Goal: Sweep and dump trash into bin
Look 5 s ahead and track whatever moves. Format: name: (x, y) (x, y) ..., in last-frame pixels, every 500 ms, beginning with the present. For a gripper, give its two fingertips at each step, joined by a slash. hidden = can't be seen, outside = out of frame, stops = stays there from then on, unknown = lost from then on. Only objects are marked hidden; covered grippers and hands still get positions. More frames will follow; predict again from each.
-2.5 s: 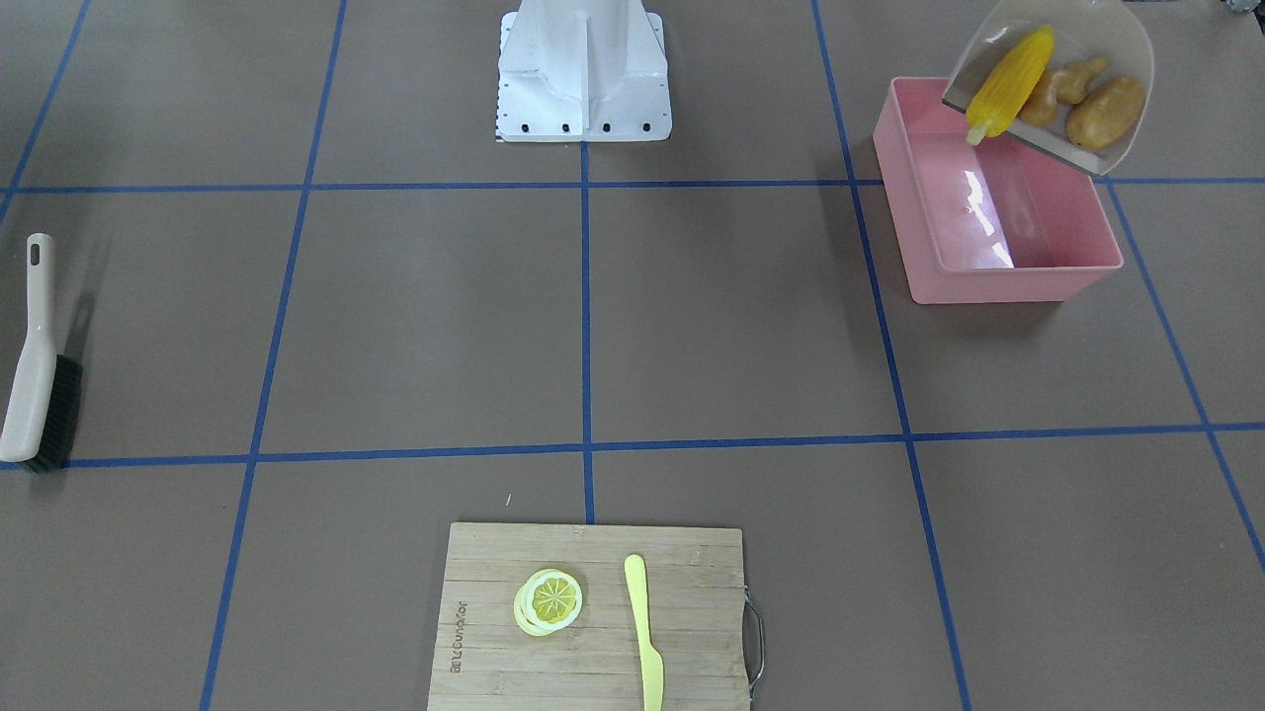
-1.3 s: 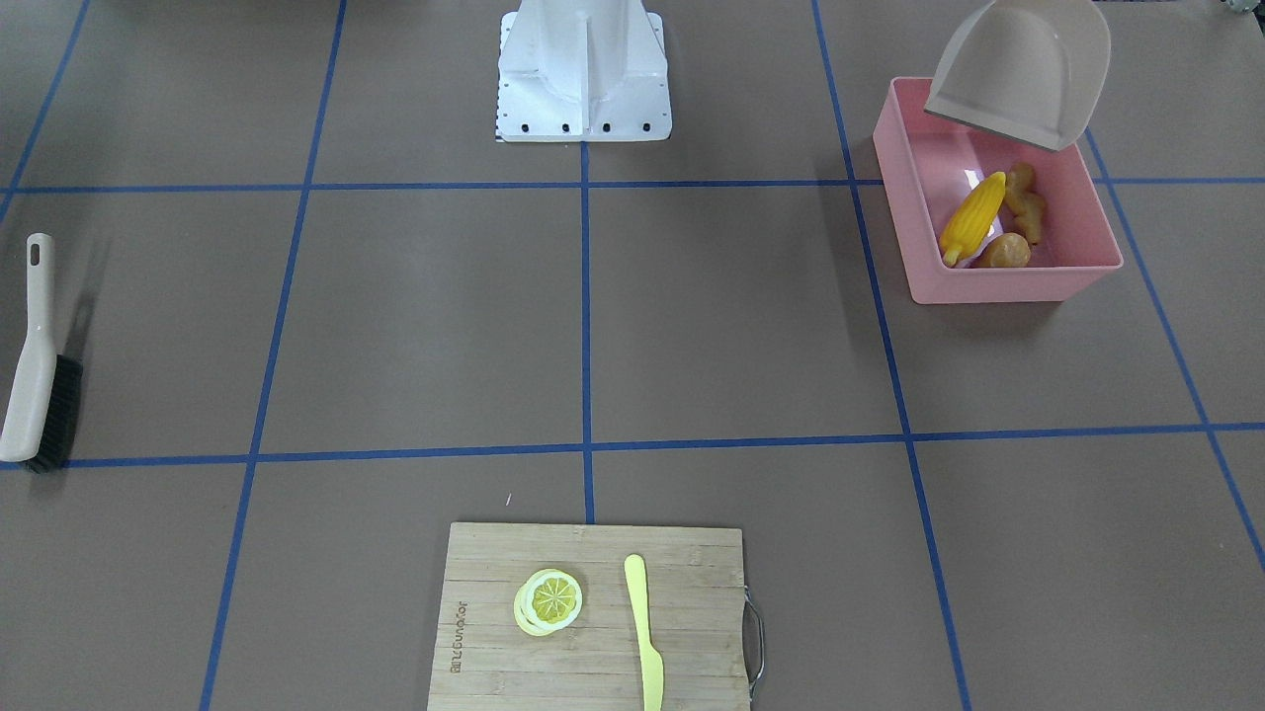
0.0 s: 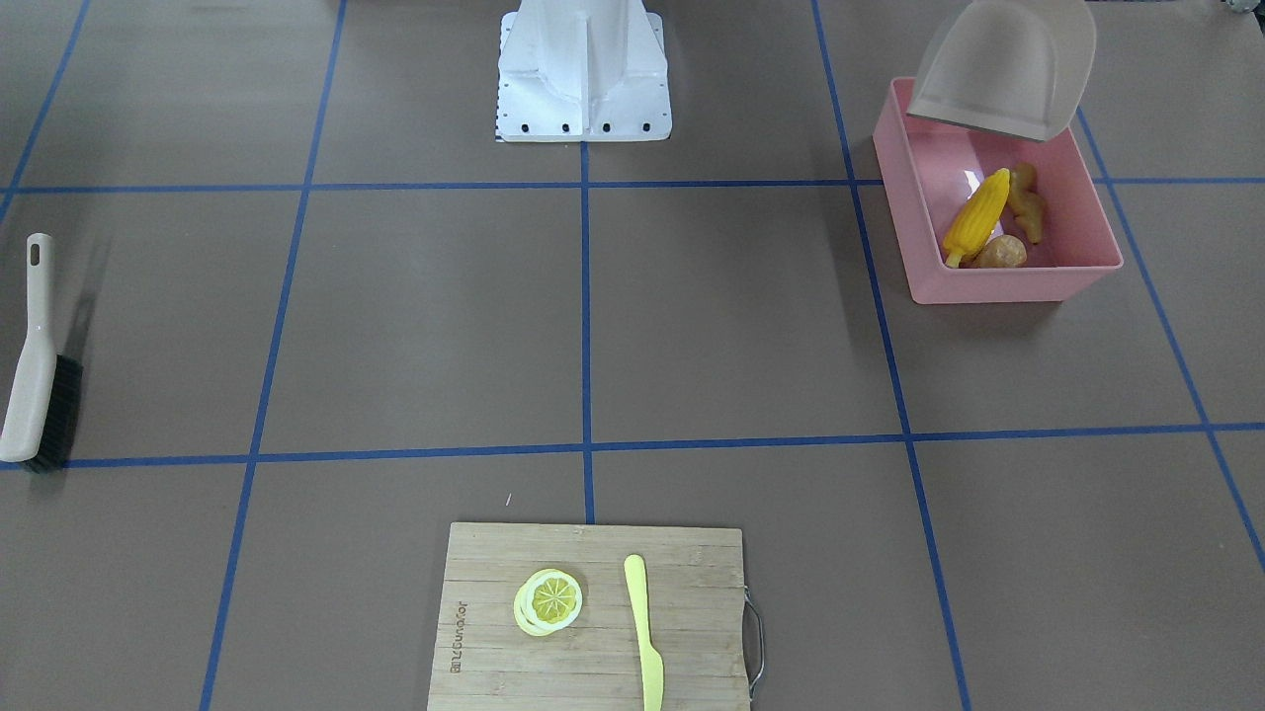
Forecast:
white dustpan: (1008, 57) (1028, 63) (1047, 70) (1095, 121) (1151, 186) (1134, 252) (916, 323) (739, 304) (607, 275) (627, 260) (647, 254)
robot's left gripper: outside outside outside outside (1222, 21)/(1189, 20) (1200, 140)/(1166, 135) (1010, 217)/(980, 203) (803, 223)/(784, 204) (710, 226)/(698, 206) (733, 233)/(726, 213) (780, 240)/(773, 221)

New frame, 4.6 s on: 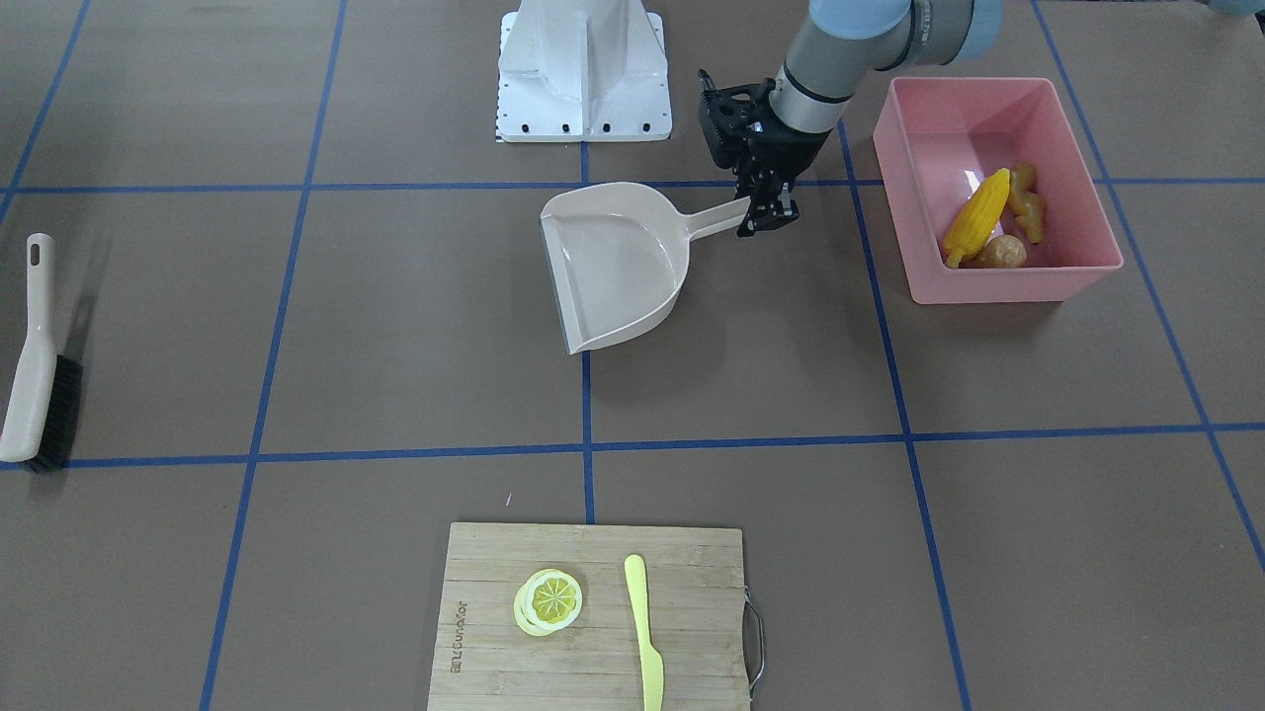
white dustpan: (630, 257) (651, 254) (670, 251) stops
robot's left gripper: (743, 235)/(736, 215) (783, 239)/(776, 220) (778, 232)/(772, 213) (773, 227)/(767, 208) (778, 234)/(765, 186) (778, 222)/(762, 169) (798, 226)/(767, 173) (900, 259)/(841, 210) (1060, 287)/(973, 258) (1195, 284)/(1107, 276) outside/(1216, 257)

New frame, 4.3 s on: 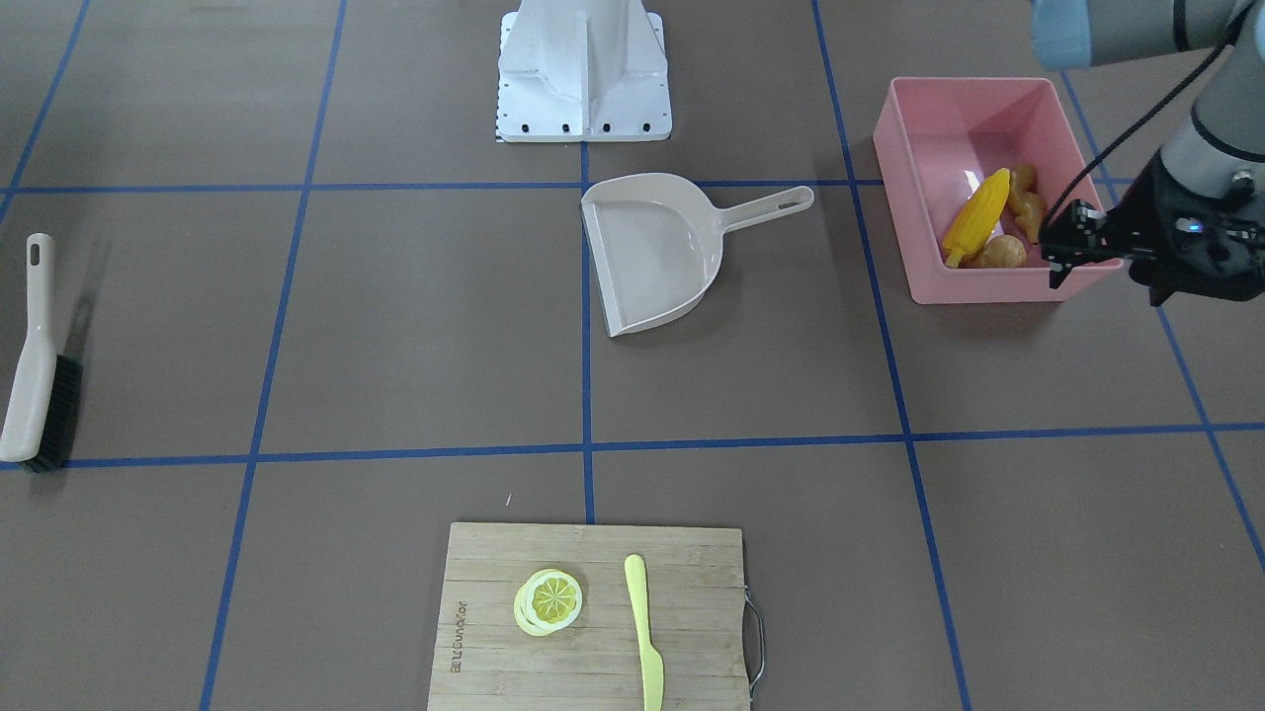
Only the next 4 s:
robot's left gripper: (1166, 299)/(1073, 284) (1254, 256)/(1175, 259) outside/(1244, 256) outside/(1263, 248) outside outside stops

